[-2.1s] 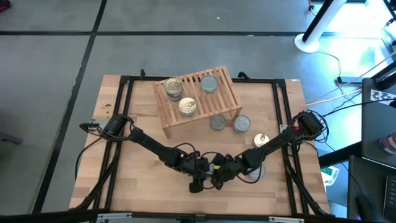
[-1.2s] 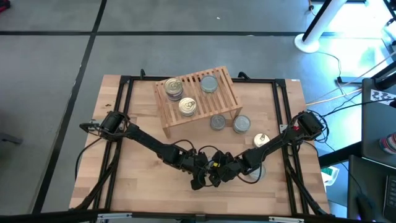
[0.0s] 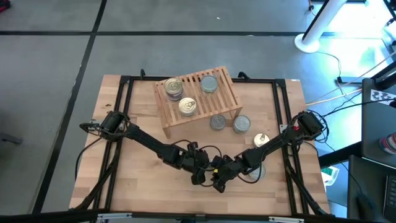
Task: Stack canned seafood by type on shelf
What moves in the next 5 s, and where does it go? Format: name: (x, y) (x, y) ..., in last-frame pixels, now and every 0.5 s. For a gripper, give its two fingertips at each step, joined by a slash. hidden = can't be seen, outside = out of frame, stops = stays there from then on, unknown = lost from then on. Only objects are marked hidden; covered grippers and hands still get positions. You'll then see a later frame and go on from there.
silver can with blue label: (210, 167) (210, 166) (211, 156) (213, 132) (214, 103) (213, 94) (212, 86) (212, 83) (212, 83) (210, 81) (208, 81)
robot's left gripper: (205, 158)/(207, 167) (207, 159)/(208, 166) (208, 158)/(209, 164) (210, 130)/(211, 136) (211, 90)/(212, 96) (211, 77)/(211, 82) (210, 79)/(210, 84) (211, 80)/(211, 85) (211, 80)/(211, 85) (210, 80)/(209, 84) (207, 82)/(206, 86)
robot's right gripper: (211, 179)/(213, 175) (212, 181)/(213, 177) (216, 185)/(216, 180) (221, 170)/(220, 165) (226, 157)/(226, 151) (227, 122)/(230, 117) (221, 99)/(224, 94) (217, 95)/(220, 90) (217, 85)/(220, 81) (217, 85)/(220, 81) (215, 89)/(218, 84)

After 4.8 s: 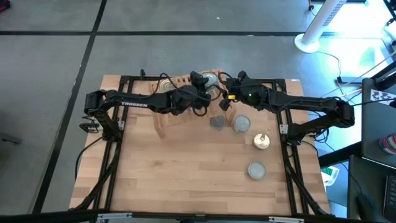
robot's left gripper: (208, 79)/(208, 84) (206, 81)/(205, 87) (204, 79)/(204, 84) (205, 80)/(205, 86) (205, 80)/(204, 86) (205, 80)/(204, 87) (205, 79)/(204, 88) (206, 81)/(205, 89) (207, 83)/(206, 91) (209, 86)/(207, 95) (205, 90)/(205, 98)
robot's right gripper: (217, 86)/(220, 82) (214, 90)/(217, 85) (210, 92)/(212, 87) (209, 88)/(212, 83) (209, 88)/(212, 84) (209, 88)/(212, 84) (207, 91)/(210, 86) stops

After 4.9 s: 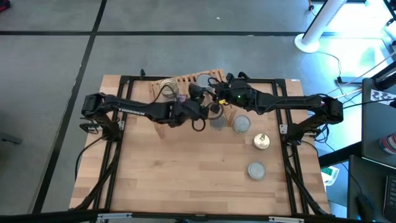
gold pull-tab can: (180, 103) (180, 103) (180, 103) (180, 103) (180, 103) (180, 103) (182, 106) (185, 107) (188, 109) stops
robot's left gripper: (205, 88)/(204, 96) (192, 89)/(196, 99) (168, 97)/(174, 106) (163, 101)/(170, 109) (165, 100)/(173, 107) (167, 98)/(174, 105) (171, 101)/(178, 108) (167, 102)/(174, 109) (170, 104)/(176, 113) (181, 126)/(184, 137) (183, 145)/(183, 156)
robot's right gripper: (206, 90)/(208, 85) (203, 96)/(205, 91) (200, 100)/(203, 95) (196, 105)/(198, 100) (191, 105)/(194, 100) (185, 105)/(188, 100) (181, 104)/(184, 99) (182, 107)/(185, 102) (190, 101)/(192, 96) (210, 122)/(211, 116) (218, 148)/(217, 141)

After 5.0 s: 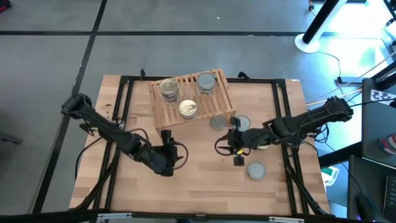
flat silver can: (217, 123) (217, 123) (217, 123) (217, 123) (217, 123) (217, 123) (219, 127) (221, 131) (223, 134) (225, 134) hidden
robot's left gripper: (183, 145)/(183, 156) (185, 152)/(185, 162) (186, 153)/(186, 163) (187, 153)/(186, 163) (187, 153)/(187, 163) (187, 153)/(187, 163) (187, 153)/(187, 163) (187, 153)/(187, 163) (187, 153)/(187, 164) (188, 151)/(189, 161) (196, 147)/(198, 157)
robot's right gripper: (218, 148)/(217, 141) (212, 151)/(212, 140) (218, 142)/(219, 129) (220, 138)/(219, 128) (219, 136)/(219, 128) (219, 137)/(219, 130) (219, 138)/(219, 131) (221, 146)/(220, 139) (222, 152)/(221, 145) (223, 145)/(222, 138) (224, 134)/(223, 126)

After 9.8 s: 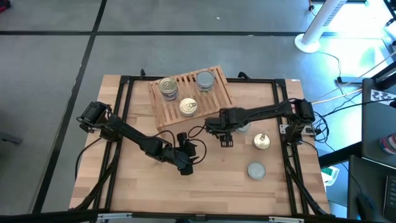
flat silver can: hidden hidden hidden hidden hidden hidden hidden hidden (214, 129) (211, 90) (208, 83)
robot's left gripper: (197, 147)/(199, 157) (197, 147)/(199, 157) (197, 148)/(198, 158) (194, 156)/(193, 167) (192, 158)/(191, 169) (192, 157)/(192, 169) (192, 157)/(192, 169) (190, 153)/(189, 164) (185, 143)/(184, 155) (186, 133)/(187, 145) (192, 111)/(194, 122)
robot's right gripper: (223, 135)/(223, 124) (223, 136)/(222, 124) (223, 135)/(223, 124) (223, 136)/(223, 126) (224, 142)/(223, 132) (226, 146)/(225, 139) (228, 147)/(228, 142) (226, 154)/(226, 148) (216, 131)/(216, 125) (214, 90)/(215, 85) (207, 69)/(210, 67)

